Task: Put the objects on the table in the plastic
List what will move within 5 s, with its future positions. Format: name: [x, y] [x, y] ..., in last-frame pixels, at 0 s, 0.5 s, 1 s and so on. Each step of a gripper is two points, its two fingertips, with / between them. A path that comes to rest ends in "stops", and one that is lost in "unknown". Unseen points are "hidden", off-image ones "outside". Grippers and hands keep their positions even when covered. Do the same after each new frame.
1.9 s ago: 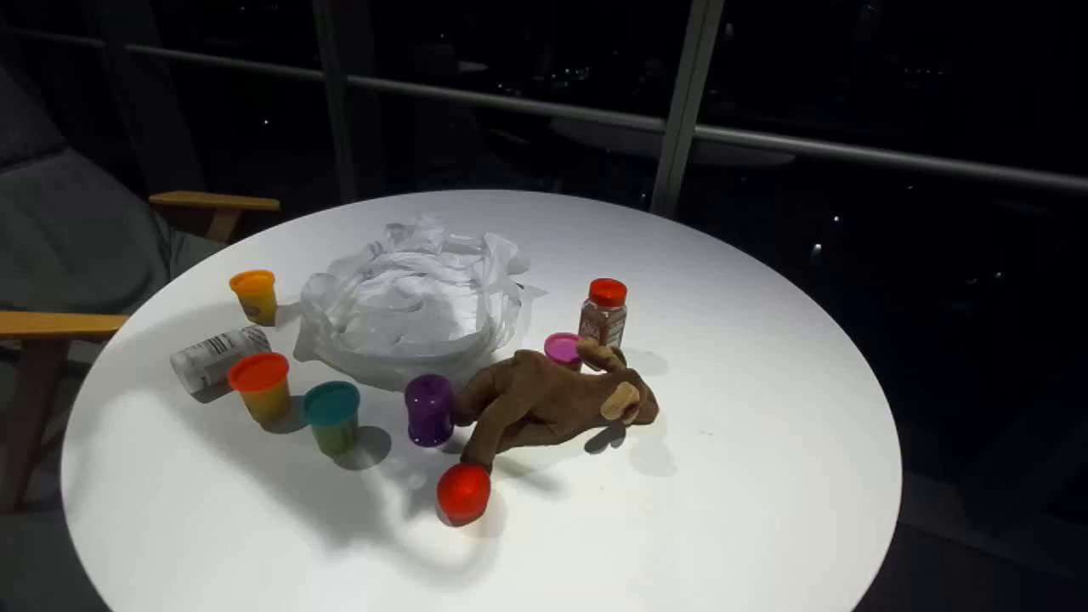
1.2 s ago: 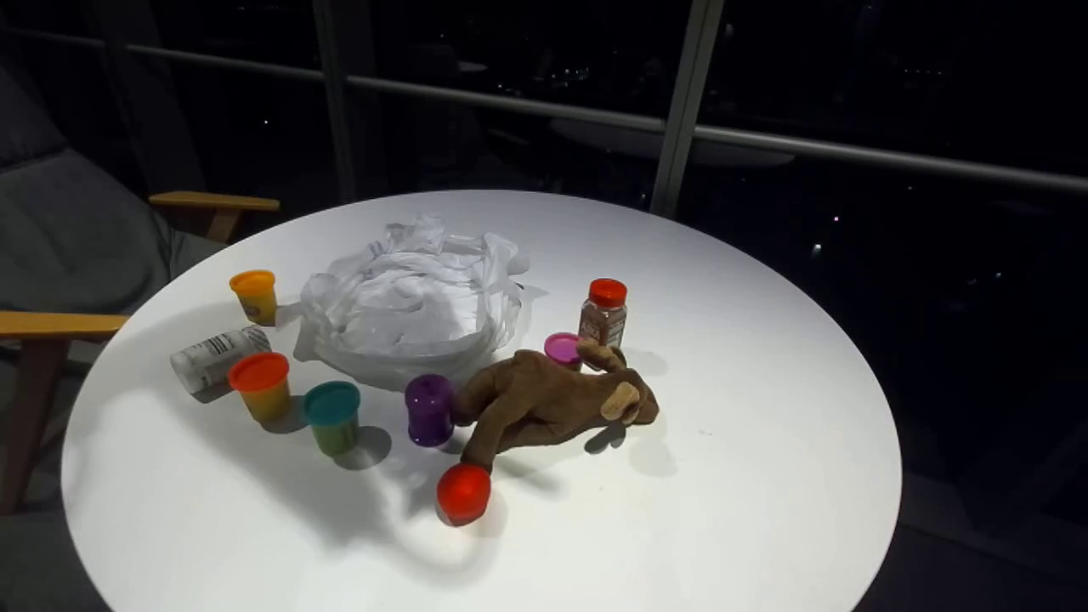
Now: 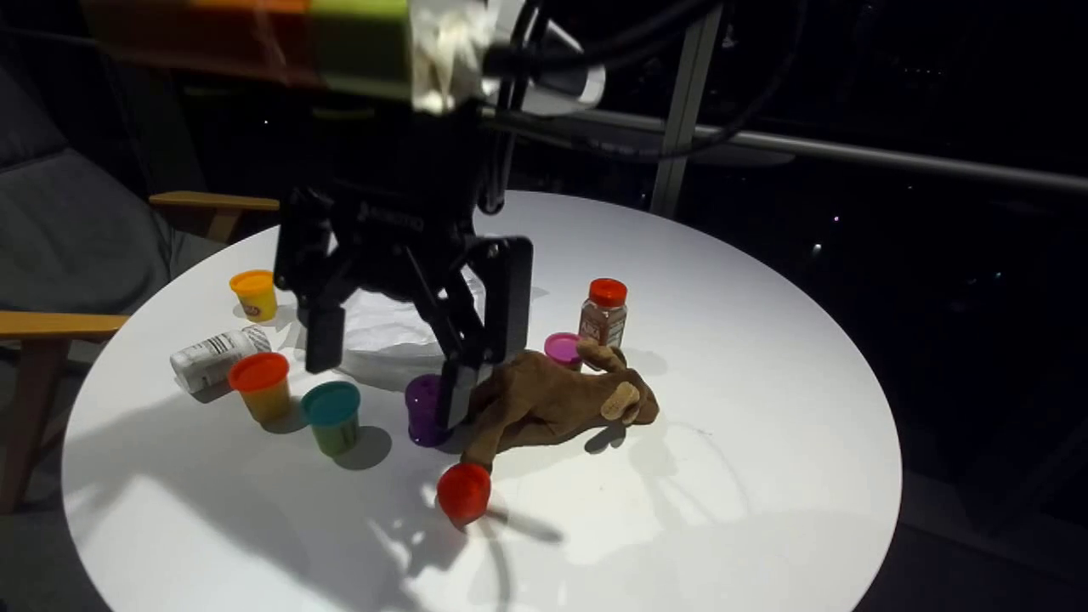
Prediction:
red toy strawberry: [462, 493] [462, 493] [462, 493] [462, 493] [476, 492] [500, 436] [464, 275] [453, 272] [448, 292] [446, 282] [445, 279]
gripper: [453, 420]/[333, 373] [464, 495]/[372, 446] [494, 514]/[409, 468] [515, 527]/[434, 482] [500, 540]/[457, 513] [524, 501]/[482, 471] [487, 294]/[453, 275] [464, 293]/[441, 276] [451, 300]/[431, 281] [454, 272]/[419, 239] [403, 259]/[369, 226]

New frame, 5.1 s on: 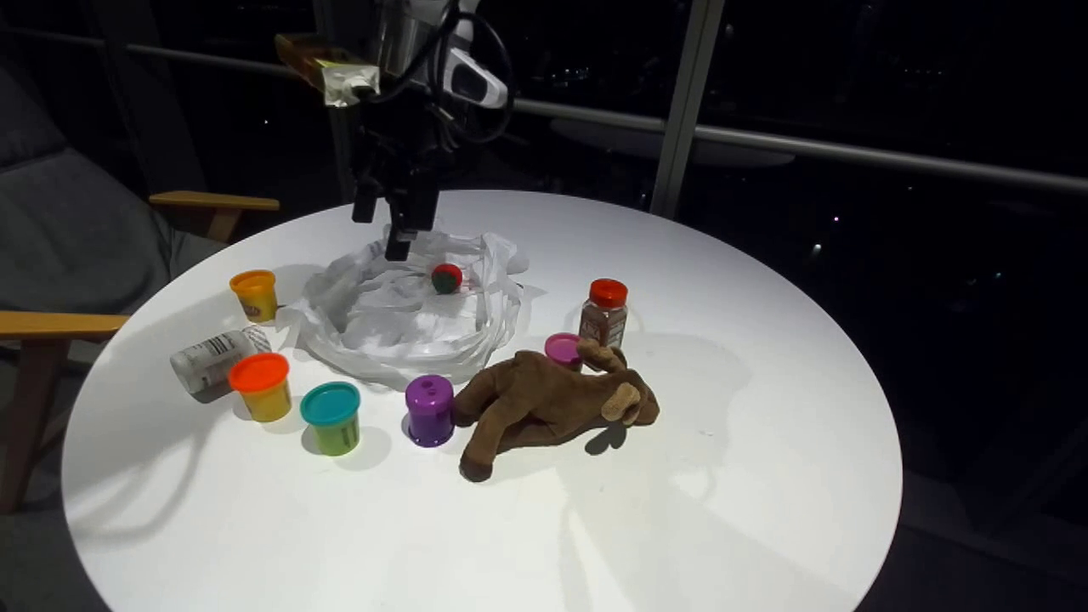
purple plastic cup: [430, 410] [430, 410] [430, 410] [430, 410] [430, 411] [429, 413] [424, 364] [418, 290] [426, 264] [448, 282] [466, 284]
gripper: [397, 260]/[364, 225] [379, 325]/[355, 272] [384, 417]/[367, 345] [421, 418]/[401, 350] [432, 425]/[412, 361] [435, 428]/[421, 383] [425, 413]/[415, 379] [429, 302]/[417, 275] [426, 255]/[412, 235] [453, 290]/[439, 271] [475, 288]/[460, 270]

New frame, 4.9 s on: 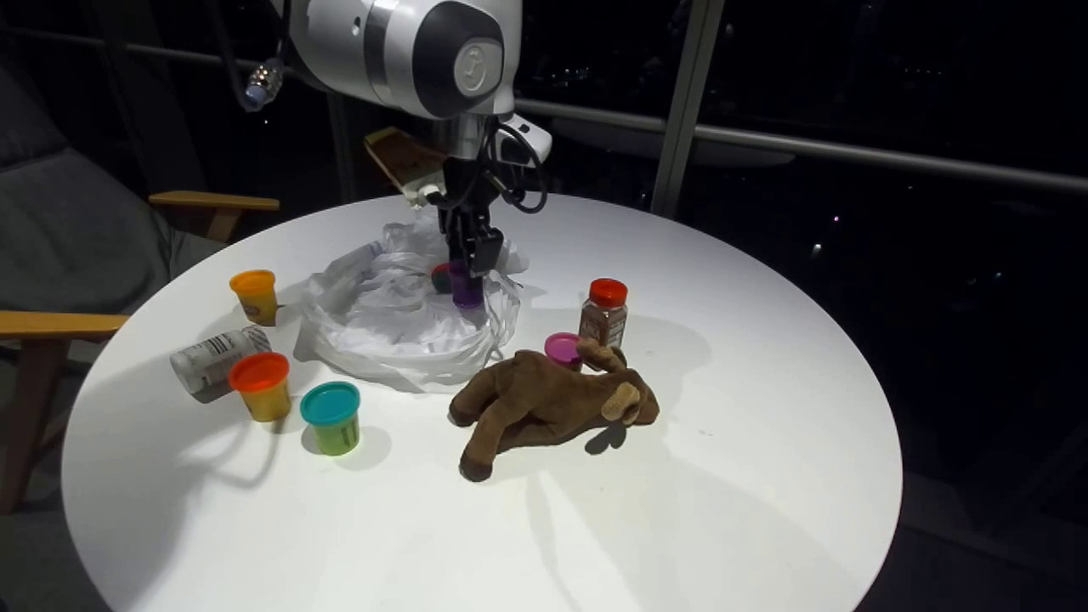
green tub with teal lid: [333, 418] [333, 418] [333, 418] [333, 418] [333, 418] [333, 418] [333, 418] [332, 418] [332, 418] [326, 363] [367, 271]
gripper: [473, 288]/[458, 270] [483, 285]/[456, 256] [458, 272]/[429, 240] [384, 283]/[354, 245] [310, 374]/[281, 323] [357, 404]/[325, 349] [360, 440]/[331, 379] [337, 449]/[308, 388] [327, 441]/[312, 409] [322, 385]/[305, 357] [365, 277]/[346, 256]

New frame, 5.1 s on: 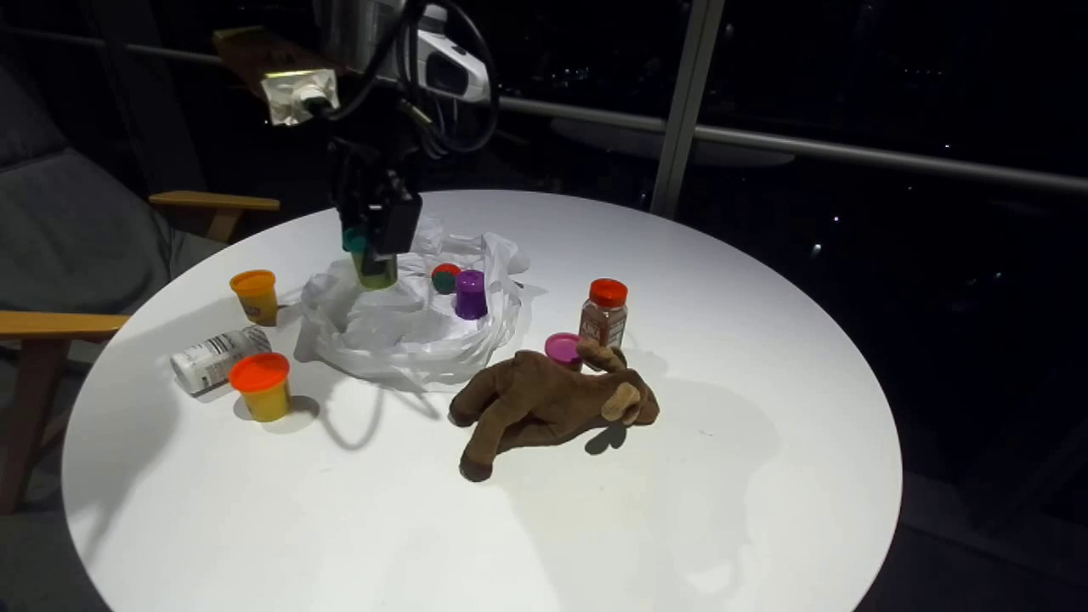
green tub with teal lid: [372, 258] [406, 319] [422, 313] [432, 316] stops
yellow tub with red-orange lid: [262, 386] [262, 386] [262, 386] [262, 386] [262, 386] [262, 386] [262, 386] [262, 386] [261, 387] [261, 388] [266, 350]
gripper: [374, 277]/[355, 256] [408, 341]/[392, 320] [421, 336]/[406, 317] [448, 300]/[416, 268] [425, 259]/[383, 222] [328, 297]/[281, 257] [246, 349]/[196, 309] [239, 386]/[188, 350] [265, 395]/[212, 365] [271, 400]/[240, 382] [272, 369]/[246, 353]

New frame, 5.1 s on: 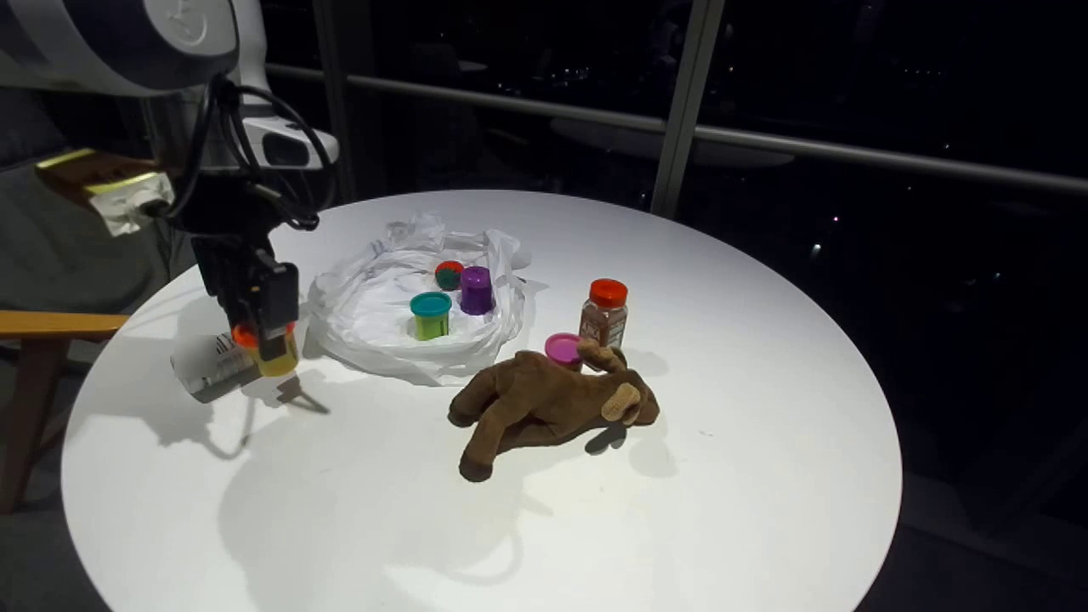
yellow tub with red-orange lid: [267, 343] [308, 268] [360, 252] [389, 263] [406, 281] stops
gripper: [274, 357]/[248, 341] [315, 273]/[290, 261] [367, 258]/[344, 246] [396, 268]/[374, 257] [420, 298]/[400, 287] [417, 271]/[380, 255] [336, 206]/[297, 193] [231, 250]/[185, 233] [234, 277]/[185, 254] [260, 297]/[212, 272] [275, 302]/[232, 277]

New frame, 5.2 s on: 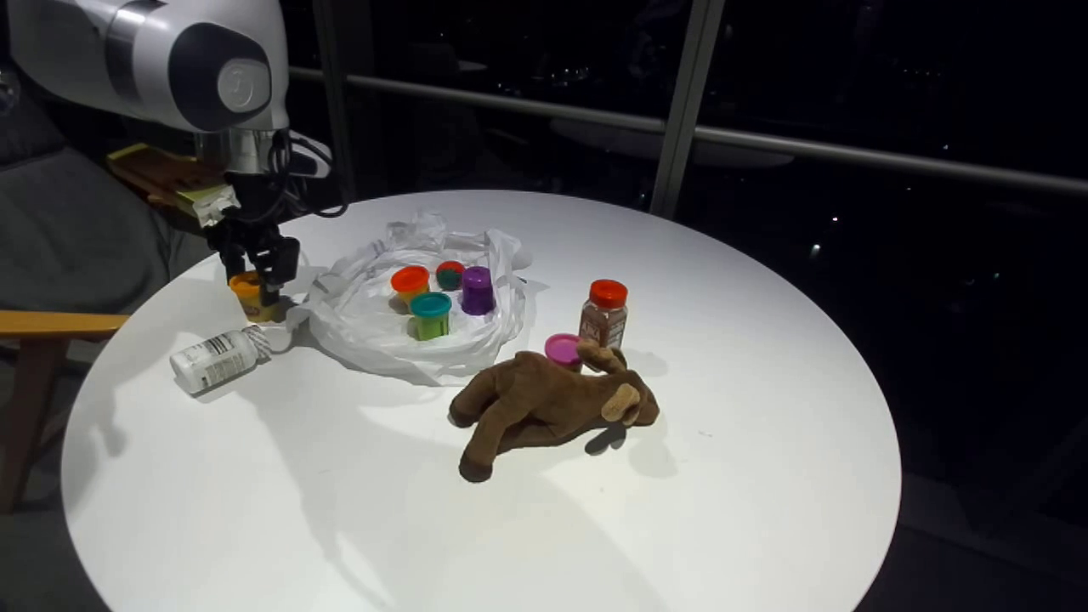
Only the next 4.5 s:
yellow tub with yellow-orange lid: [255, 296] [249, 290] [269, 223] [322, 241] [369, 259] [366, 273] [362, 296] [388, 310] stops
gripper: [271, 302]/[237, 283] [261, 296]/[234, 282] [282, 228]/[256, 214] [356, 225]/[332, 211] [382, 267]/[359, 251] [379, 279]/[356, 262] [374, 304]/[353, 286] [398, 309]/[372, 288] [377, 275]/[337, 241] [275, 256]/[234, 223]

